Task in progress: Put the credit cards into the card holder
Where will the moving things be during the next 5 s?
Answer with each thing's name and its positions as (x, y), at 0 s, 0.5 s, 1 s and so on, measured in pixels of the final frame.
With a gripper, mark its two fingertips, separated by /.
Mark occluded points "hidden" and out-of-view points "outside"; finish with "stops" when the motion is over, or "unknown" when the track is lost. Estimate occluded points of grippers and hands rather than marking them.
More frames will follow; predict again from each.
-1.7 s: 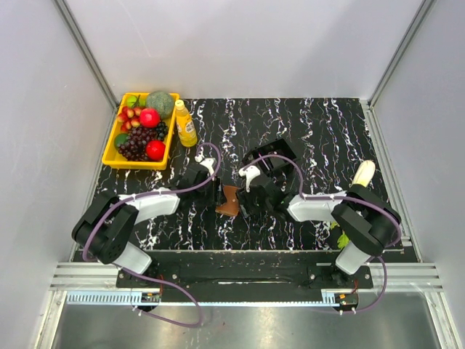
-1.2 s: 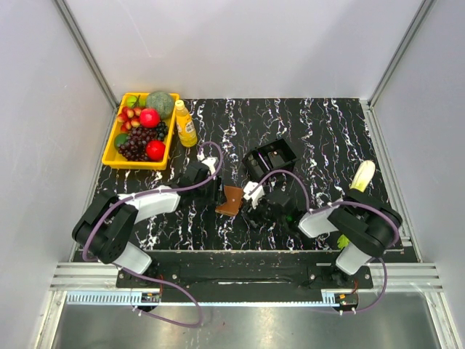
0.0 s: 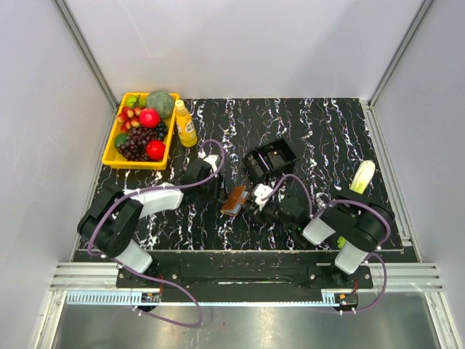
brown leather card holder: (235, 201) (243, 207) (248, 211) (248, 211) (248, 211) (247, 210) (246, 208) (241, 207) (222, 205) (236, 204) (238, 204)
robot's left gripper: (216, 196)/(227, 197) (218, 194)/(228, 195) (209, 191)/(221, 190) (208, 195)/(220, 194) (215, 199)/(226, 198) (222, 213)/(232, 212) (236, 210)/(242, 209) (237, 204)/(237, 204) (217, 201)/(217, 201) (230, 205)/(230, 205) (236, 209)/(239, 210)
robot's right gripper: (243, 202)/(244, 200) (242, 196)/(243, 195) (234, 205)/(239, 197) (238, 188)/(244, 181) (252, 211)/(254, 210) (248, 213)/(251, 212) (247, 212)/(251, 211) (245, 208)/(253, 207) (259, 196)/(268, 197) (275, 193)/(284, 195) (286, 196)/(295, 199)

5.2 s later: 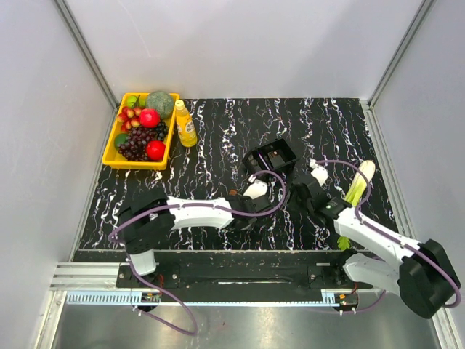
robot's left gripper: (235, 214)/(246, 218) (216, 199)/(226, 200) (217, 205)/(226, 206) (220, 205)/(229, 206) (221, 205)/(230, 206) stops
robot's right gripper: (285, 198)/(293, 201) (265, 200)/(268, 201) (248, 199)/(249, 200) (246, 204)/(247, 204) (239, 204)/(240, 204) (240, 202)/(243, 202) (242, 208)/(250, 205) (240, 207)/(246, 202) (242, 209)/(246, 204) stops

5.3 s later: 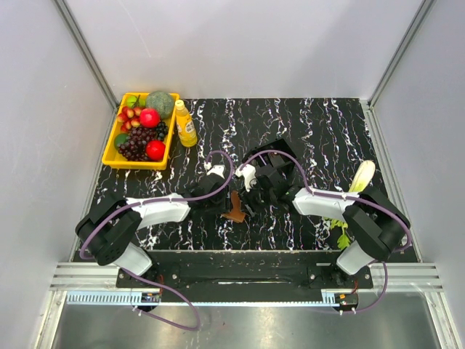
robot's right gripper: (241, 209)/(247, 202) (243, 209)/(247, 205) (242, 207)/(244, 205) (240, 208)/(245, 202) (242, 208)/(244, 205) (240, 206)/(242, 204) (235, 208)/(241, 202) (240, 199)/(244, 197) (240, 207)/(247, 206) (238, 205)/(246, 203) (239, 200)/(244, 199)

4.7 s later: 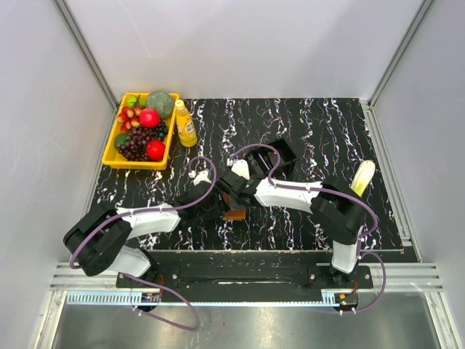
robot's right gripper: (237, 203)/(244, 202) (240, 201)/(242, 200) (240, 202)/(244, 200) (241, 202)/(245, 201) (239, 203)/(244, 202) (239, 205)/(244, 204) (242, 204)/(243, 204) (243, 203)/(243, 203) (237, 202)/(237, 202) stops

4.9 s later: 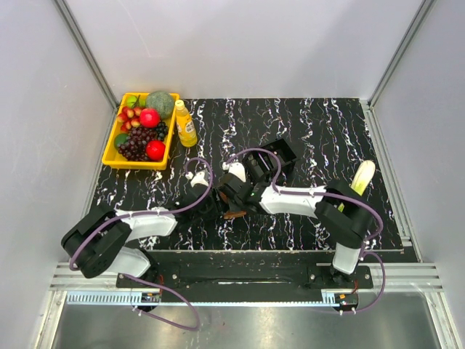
brown leather card holder: (232, 204) (233, 203) (233, 203) (233, 203) (233, 203) (233, 203) (232, 203) (230, 204) (228, 207) (227, 209) (225, 210)
robot's left gripper: (222, 208)/(228, 206) (222, 193)/(230, 192) (229, 195)/(236, 196) (234, 197)/(239, 197) (237, 197)/(238, 197) (235, 198)/(235, 198) (234, 197)/(234, 197) (234, 197)/(234, 197) (229, 201)/(229, 201) (228, 203)/(228, 203) (225, 206)/(225, 206)
robot's right gripper: (232, 204)/(235, 203) (241, 193)/(241, 193) (245, 200)/(245, 200) (244, 199)/(244, 199) (243, 201)/(243, 201) (241, 199)/(241, 199) (238, 198)/(238, 198) (240, 197)/(240, 197) (240, 196)/(240, 196) (234, 200)/(234, 200) (229, 202)/(229, 202)

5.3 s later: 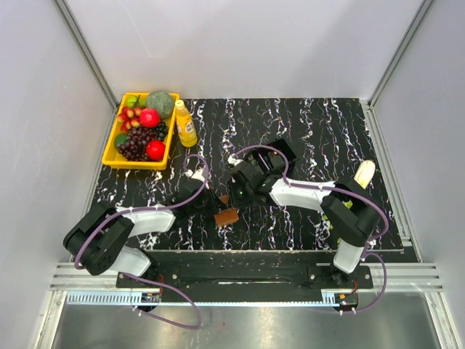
robot's right gripper: (228, 206)/(228, 206) (231, 209)/(231, 209) (231, 205)/(231, 205) (229, 203)/(229, 203) (229, 203)/(229, 203) (229, 205)/(229, 205) (229, 208)/(229, 208) (231, 204)/(231, 204) (232, 201)/(232, 201) (233, 193)/(233, 193) (232, 194)/(232, 194)

